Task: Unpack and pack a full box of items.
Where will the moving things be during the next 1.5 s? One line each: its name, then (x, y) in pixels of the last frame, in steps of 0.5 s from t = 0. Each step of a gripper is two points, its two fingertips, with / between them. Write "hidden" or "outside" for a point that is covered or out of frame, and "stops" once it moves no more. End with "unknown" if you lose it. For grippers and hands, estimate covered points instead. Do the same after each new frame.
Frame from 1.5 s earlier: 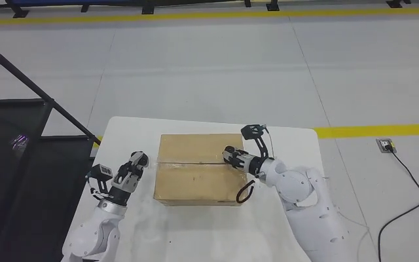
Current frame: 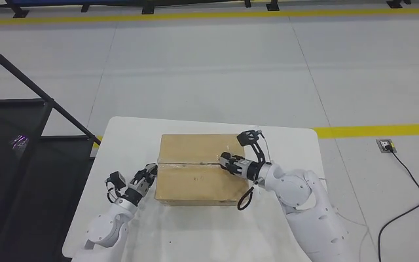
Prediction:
robot's left gripper: (155, 163)/(155, 162) (133, 158)/(132, 158) (130, 168)/(106, 158) unknown
robot's right gripper: (218, 159)/(218, 159) (227, 153)/(228, 153) (235, 158)/(252, 147) unknown

